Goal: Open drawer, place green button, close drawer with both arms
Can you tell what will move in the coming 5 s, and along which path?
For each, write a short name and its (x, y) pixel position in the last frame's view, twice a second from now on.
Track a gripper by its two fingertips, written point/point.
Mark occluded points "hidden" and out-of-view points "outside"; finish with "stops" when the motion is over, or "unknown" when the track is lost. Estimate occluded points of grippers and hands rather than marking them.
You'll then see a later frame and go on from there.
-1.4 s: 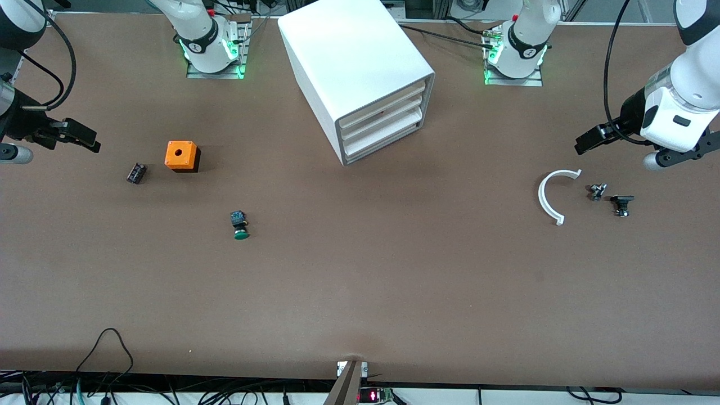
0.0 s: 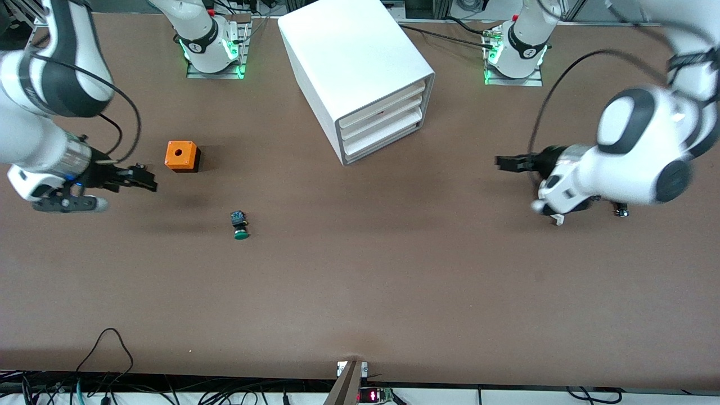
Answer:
green push button: (240, 225) (240, 225) (240, 225) (240, 225) (240, 225) (240, 225) (237, 233) (234, 243) (308, 209) (370, 169) (387, 160)
white drawer: (364, 110) (364, 110) (366, 111) (374, 119) (384, 131) (397, 152) stops
robot's left gripper: (494, 160)/(524, 156) (406, 150)/(429, 150) (382, 130)/(402, 133) (379, 124)/(393, 127) (405, 157)/(412, 158) (419, 186)/(436, 188) (532, 199)/(559, 204) (591, 138)/(637, 142) stops
robot's right gripper: (121, 189)/(156, 189) (169, 210)/(202, 206) (200, 223)/(231, 216) (224, 228)/(252, 219) (226, 229)/(254, 221) (225, 223)/(252, 216) (233, 226)/(245, 223) (224, 240)/(238, 235) (293, 218)/(305, 206) (359, 179)/(362, 165) (386, 164)/(384, 151)

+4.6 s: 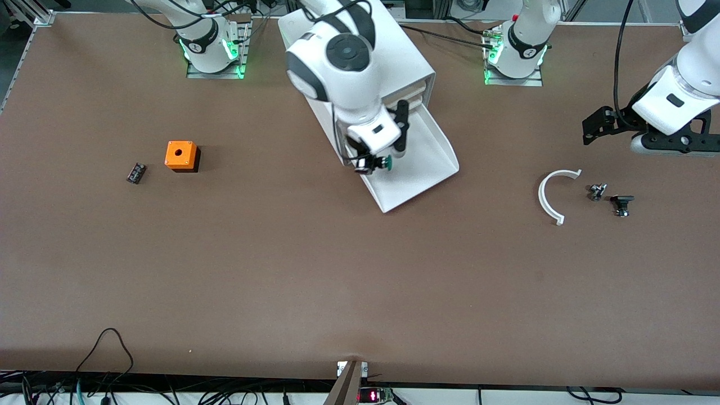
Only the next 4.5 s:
green push button: (378, 163) (388, 159) (393, 158) (393, 158) (393, 158) (390, 155) (376, 134) hidden hidden hidden
white drawer: (399, 155) (399, 155) (399, 155) (399, 155) (399, 155) (397, 152) (381, 131) (367, 113) stops
robot's left gripper: (586, 141)/(631, 143) (587, 141)/(632, 143) (585, 141)/(630, 143) (569, 157)/(610, 158) (495, 203)/(527, 201) (434, 194)/(462, 188) (408, 172)/(435, 166) (384, 141)/(412, 138) (412, 172)/(440, 164) (498, 186)/(530, 175)
robot's right gripper: (367, 173)/(369, 160) (386, 164)/(384, 152) (389, 164)/(385, 150) (382, 177)/(388, 150) (288, 211)/(314, 183) (211, 217)/(252, 212) (99, 200)/(142, 213) (57, 176)/(99, 186) (79, 167)/(121, 173) (60, 158)/(102, 162)

